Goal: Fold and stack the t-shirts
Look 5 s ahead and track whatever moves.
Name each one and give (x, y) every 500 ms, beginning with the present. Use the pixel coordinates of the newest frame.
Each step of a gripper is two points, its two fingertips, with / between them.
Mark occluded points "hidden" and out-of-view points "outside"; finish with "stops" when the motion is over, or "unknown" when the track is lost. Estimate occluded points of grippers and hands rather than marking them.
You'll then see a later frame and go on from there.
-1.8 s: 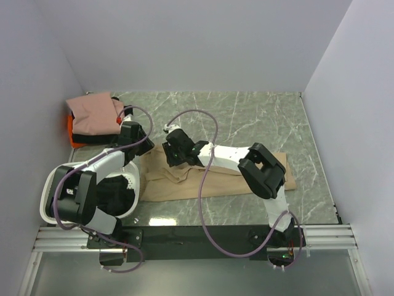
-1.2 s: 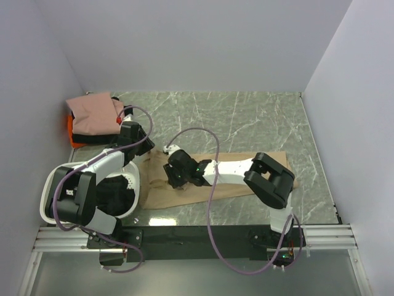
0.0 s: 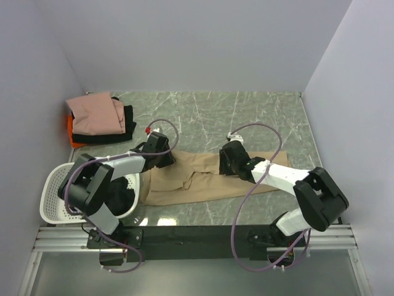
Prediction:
tan t-shirt: (211, 176) (209, 172) (208, 172) (206, 172) (205, 172) (207, 170) (208, 167) (206, 165) stops
robot's left gripper: (170, 163)/(175, 161) (179, 151)/(184, 149) (180, 144)/(185, 142) (174, 140)/(179, 138) (164, 155)/(169, 154) (170, 154)/(175, 153) (173, 138)/(178, 136) (175, 127)/(180, 125) (173, 116)/(178, 115) (168, 140)/(173, 138) (173, 132)/(178, 131)
robot's right gripper: (220, 168)/(228, 168) (213, 170)/(220, 170) (201, 177)/(208, 177) (211, 172)/(220, 172) (227, 171)/(237, 171) (226, 177)/(235, 178) (215, 180)/(223, 181) (198, 187)/(206, 187) (206, 158)/(215, 158) (206, 168)/(215, 167) (201, 171)/(209, 171)

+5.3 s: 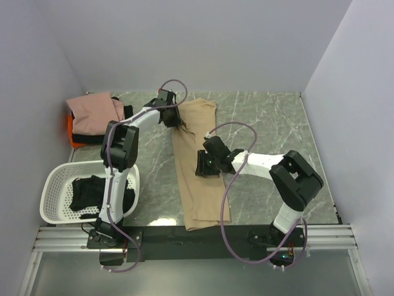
tan t-shirt: (201, 163) (197, 157) (199, 152) stops
robot's left gripper: (177, 126)/(182, 125) (183, 118)/(187, 117) (184, 115)/(188, 113) (184, 116)/(189, 115) (174, 154)/(180, 153) (169, 182)/(175, 181) (168, 182)/(174, 181) (168, 183)/(173, 182) (168, 184)/(174, 183) (171, 186)/(176, 184) (171, 196)/(177, 195)
robot's right gripper: (196, 174)/(204, 174) (194, 166)/(202, 167) (199, 159)/(207, 160) (204, 164)/(212, 164) (207, 191)/(215, 189) (201, 204)/(210, 202) (204, 205)/(206, 205) (206, 204)/(206, 204) (211, 206)/(211, 206) (212, 211)/(217, 209) (212, 210)/(224, 207)

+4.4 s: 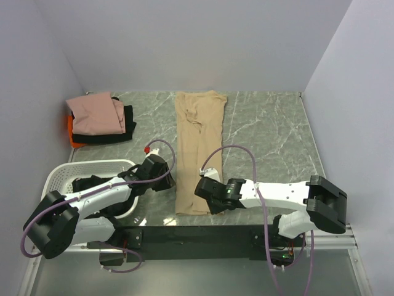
robot's left gripper: (169, 185)/(175, 183) (171, 195)/(177, 194) (170, 205)/(176, 204) (173, 211)/(178, 210) (173, 208)/(178, 206) (173, 211)/(178, 209) (175, 212)/(177, 212) (176, 214)/(177, 213) (177, 213)/(182, 212) (178, 214)/(178, 214) (181, 211)/(181, 211)
robot's right gripper: (213, 209)/(213, 209) (210, 210)/(221, 206) (214, 211)/(226, 209) (213, 211)/(224, 210) (211, 211)/(222, 210) stops

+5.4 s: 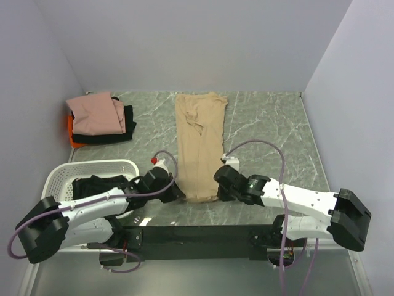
tan t-shirt: (200, 147) (201, 142) (201, 135) (201, 131) (201, 130) (202, 130) (202, 129) (202, 129) (201, 131) (199, 139) (198, 154)
robot's left gripper: (184, 195)/(184, 195) (187, 172)/(187, 172) (186, 143)/(186, 143) (186, 134)/(186, 134) (183, 133)/(183, 133) (183, 133)/(183, 133) (174, 127)/(179, 125) (196, 149)/(201, 148) (197, 158)/(201, 157) (197, 169)/(201, 168) (195, 187)/(200, 187)
robot's right gripper: (219, 194)/(219, 194) (215, 170)/(215, 170) (215, 148)/(215, 148) (217, 138)/(217, 138) (216, 136)/(216, 136) (215, 133)/(215, 133) (213, 128)/(223, 129) (210, 132)/(219, 132) (206, 140)/(214, 140) (209, 152)/(218, 152) (208, 171)/(217, 170)

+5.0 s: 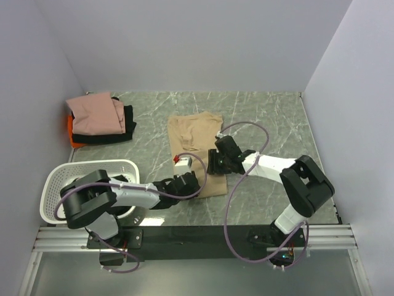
tan t-shirt: (198, 155) (201, 161) (202, 163) (202, 163) (202, 163) (202, 163) (201, 164) (201, 170) (204, 178) (206, 176) (206, 167)
robot's left gripper: (195, 188)/(199, 188) (186, 202)/(192, 202) (171, 204)/(178, 203) (169, 203)/(177, 201) (170, 203)/(178, 200) (175, 204)/(180, 203) (176, 205)/(176, 205) (177, 212)/(177, 212) (183, 216)/(183, 216) (185, 200)/(185, 200) (181, 171)/(181, 171)
robot's right gripper: (208, 172)/(217, 172) (213, 184)/(223, 183) (223, 195)/(235, 196) (216, 201)/(228, 202) (214, 203)/(226, 204) (215, 203)/(225, 204) (220, 205)/(220, 205) (222, 211)/(222, 211) (224, 219)/(224, 219) (227, 200)/(227, 200) (231, 175)/(231, 175)

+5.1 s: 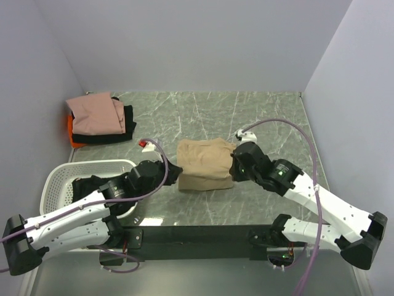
robot's left gripper: (181, 168)/(181, 168) (180, 155)/(180, 155) (181, 145)/(181, 145) (183, 144)/(183, 144) (175, 132)/(182, 131) (202, 165)/(208, 165) (202, 175)/(208, 175) (202, 174)/(209, 175) (180, 166)/(191, 164) (166, 172)/(183, 167) (176, 171)/(190, 167)
robot's right gripper: (231, 171)/(231, 171) (229, 155)/(229, 155) (228, 148)/(228, 148) (227, 147)/(227, 147) (226, 133)/(238, 133) (214, 152)/(224, 151) (208, 147)/(218, 147) (220, 141)/(231, 142) (225, 163)/(237, 164) (222, 166)/(233, 167) (222, 167)/(233, 168)

